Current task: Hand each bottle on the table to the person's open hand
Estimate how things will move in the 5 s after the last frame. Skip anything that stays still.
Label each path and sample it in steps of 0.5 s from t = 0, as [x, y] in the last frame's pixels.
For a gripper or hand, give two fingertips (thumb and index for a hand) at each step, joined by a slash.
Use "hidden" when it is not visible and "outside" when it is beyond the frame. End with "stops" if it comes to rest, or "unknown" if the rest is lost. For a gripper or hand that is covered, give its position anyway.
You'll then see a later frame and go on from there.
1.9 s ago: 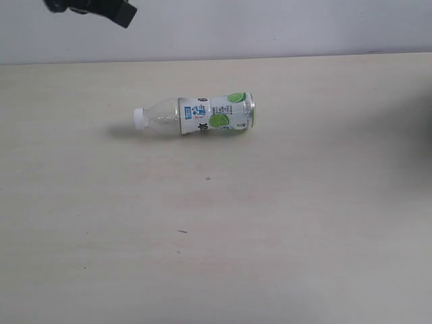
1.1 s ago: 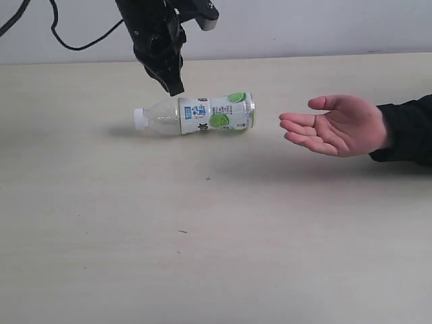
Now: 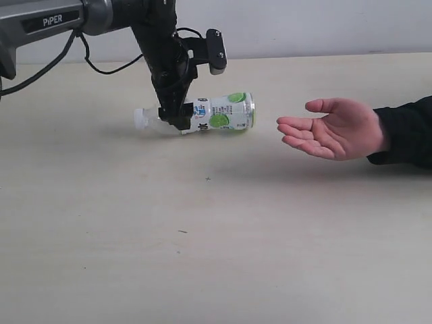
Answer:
clear plastic bottle with lime label: [196, 115] [196, 115] [187, 93] [201, 64] [297, 93] [345, 121] [350, 137] [356, 137] [382, 134] [431, 59] hidden
person's hand: [306, 106]/[277, 121] [305, 107]/[279, 121] [306, 108]/[280, 123] [308, 108]/[279, 122] [314, 109]/[285, 126] [324, 116]/[295, 136] [324, 124]/[294, 147] [326, 119]/[302, 143] [326, 109]/[336, 126] [394, 73]/[409, 106] outside
robot's left gripper: [191, 90]/[190, 128] [194, 100]/[193, 137] [194, 112]/[193, 142] [166, 66]/[199, 84] [316, 111]/[381, 105] [336, 153]/[394, 139] [344, 170]/[401, 154] [335, 163]/[411, 147] [286, 122]/[362, 120] [282, 58]/[290, 58] outside

